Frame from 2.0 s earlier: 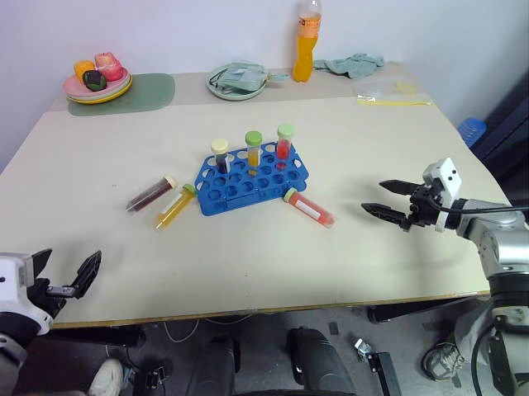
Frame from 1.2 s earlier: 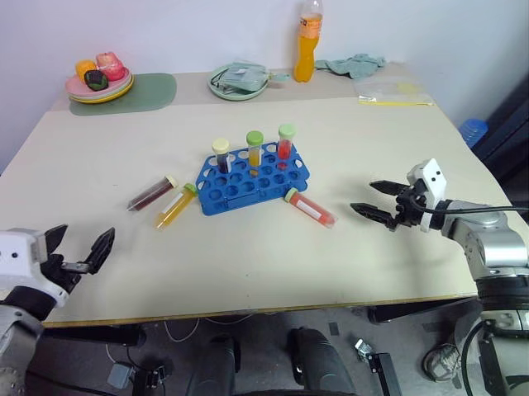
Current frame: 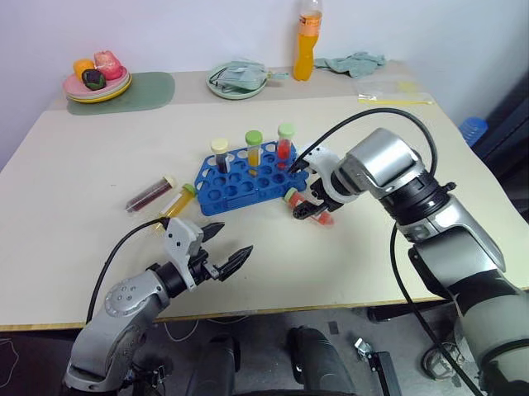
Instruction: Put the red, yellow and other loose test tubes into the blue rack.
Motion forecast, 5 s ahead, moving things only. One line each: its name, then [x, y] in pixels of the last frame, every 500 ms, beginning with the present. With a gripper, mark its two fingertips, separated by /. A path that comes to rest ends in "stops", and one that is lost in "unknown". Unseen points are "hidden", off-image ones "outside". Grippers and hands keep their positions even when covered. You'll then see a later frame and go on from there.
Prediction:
red test tube with light green cap: [310, 208] [311, 205] [291, 156] [288, 150] [294, 150] [294, 165] [294, 165] [294, 165] [294, 165] [301, 166] [304, 167]
yellow test tube with green cap: [175, 206] [175, 206] [175, 206] [175, 206] [175, 206] [175, 206] [175, 206] [175, 206] [175, 206] [161, 198] [255, 138]
left gripper: [225, 223]/[253, 246] [226, 226]/[254, 249] [224, 218]/[252, 242] [221, 202]/[249, 227] [223, 203]/[251, 229] [222, 203]/[251, 229] [151, 181]/[184, 199] [161, 186]/[181, 203] [167, 198]/[180, 209] [155, 193]/[167, 206] [247, 134]/[266, 141]
right gripper: [293, 215]/[313, 191] [303, 209]/[315, 198] [281, 156]/[299, 149] [279, 148]/[297, 144] [286, 148]/[303, 146] [275, 153]/[306, 145] [281, 149]/[312, 129] [262, 212]/[279, 178] [257, 230]/[270, 193] [257, 235]/[270, 198] [257, 226]/[274, 195]

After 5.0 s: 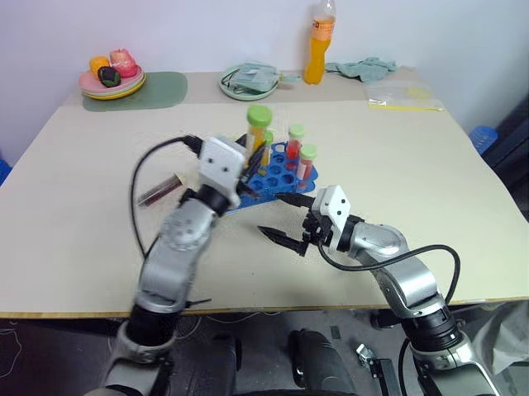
yellow test tube with green cap: [255, 138] [264, 153] [274, 159] [276, 158] [275, 159] [273, 168] [269, 175] [269, 175] [268, 174] [275, 174] [273, 174]
dark purple test tube with cream cap: [160, 191] [160, 191] [160, 191] [160, 191] [160, 191] [159, 191] [156, 191] [156, 191] [156, 175] [167, 133] [247, 163]
left gripper: [247, 134]/[266, 141] [255, 152]/[272, 158] [264, 157]/[282, 163] [267, 156]/[284, 162] [266, 157]/[284, 162] [255, 162]/[277, 169] [209, 156]/[243, 174] [141, 165]/[170, 182] [153, 172]/[168, 180] [164, 130]/[179, 136] [238, 158]/[256, 163]
right gripper: [257, 226]/[274, 195] [267, 219]/[287, 191] [269, 219]/[289, 191] [269, 219]/[290, 191] [268, 220]/[288, 192] [268, 220]/[289, 191] [277, 220]/[296, 190] [280, 233]/[294, 200] [277, 240]/[292, 207] [271, 238]/[288, 207] [264, 238]/[281, 208]

